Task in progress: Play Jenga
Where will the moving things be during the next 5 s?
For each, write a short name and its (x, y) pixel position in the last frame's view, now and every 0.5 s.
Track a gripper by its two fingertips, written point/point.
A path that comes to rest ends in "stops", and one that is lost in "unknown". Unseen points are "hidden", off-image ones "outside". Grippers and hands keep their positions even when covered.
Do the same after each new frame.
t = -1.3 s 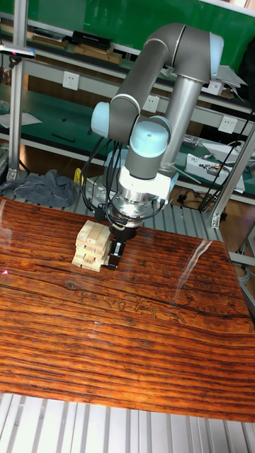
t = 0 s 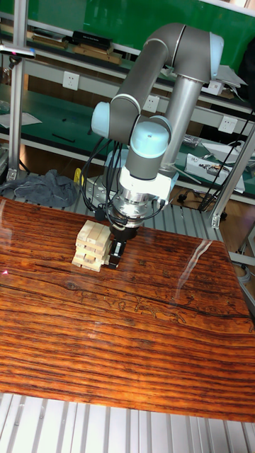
light wooden Jenga block: (105, 260) (106, 260) (106, 260) (107, 261) (108, 261) (110, 261) (111, 261) (112, 262) (113, 262) (114, 263) (115, 263)
black two-finger gripper: (112, 267)/(115, 261) (113, 268)/(115, 261) (113, 268)/(116, 261) (114, 268)/(117, 261) (116, 269)/(118, 262) (117, 269)/(119, 262) (118, 269)/(120, 263) (119, 270)/(121, 263) (120, 270)/(122, 263) (121, 271)/(123, 264) (122, 271)/(125, 264)

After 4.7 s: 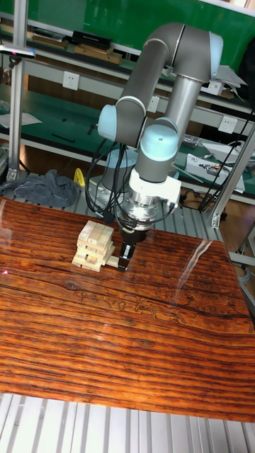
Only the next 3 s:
light wooden Jenga block: (114, 263) (116, 263) (118, 264) (122, 266) (126, 269) (128, 273) (131, 278)
black two-finger gripper: (122, 271)/(124, 264) (123, 271)/(125, 264) (125, 272)/(127, 265) (129, 274)/(131, 267) (134, 277)/(137, 270) (144, 283)/(149, 275) (153, 289)/(161, 281)

